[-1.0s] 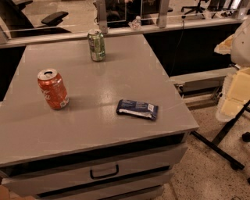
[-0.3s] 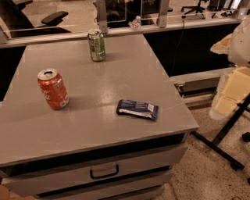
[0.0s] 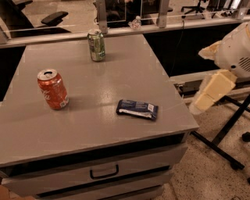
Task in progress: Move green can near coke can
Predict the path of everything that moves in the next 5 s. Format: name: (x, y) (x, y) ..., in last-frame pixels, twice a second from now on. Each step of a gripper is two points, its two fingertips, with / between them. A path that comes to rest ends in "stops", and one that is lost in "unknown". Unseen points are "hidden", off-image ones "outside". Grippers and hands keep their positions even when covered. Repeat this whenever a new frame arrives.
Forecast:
robot gripper: (193, 112)/(199, 54) (163, 93)/(180, 50) (143, 72)/(168, 39) (142, 72)/(167, 40) (129, 67)/(153, 37) (114, 63)/(136, 34) (101, 63)/(122, 36) (93, 62)/(114, 36) (87, 60)/(108, 36) (88, 51)/(105, 33) (90, 43)/(101, 31)

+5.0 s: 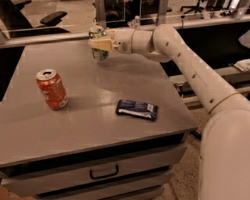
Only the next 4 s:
green can: (98, 43) (97, 51) (95, 58) (93, 67) (90, 80) (86, 87) stops
robot gripper: (90, 43)/(101, 31) (88, 50)/(100, 37) (86, 58)/(99, 44) (84, 68)/(97, 52) (81, 82)/(94, 64) (78, 90)/(90, 71) (81, 99)/(90, 71) (91, 103)/(101, 66) (110, 96)/(130, 58)

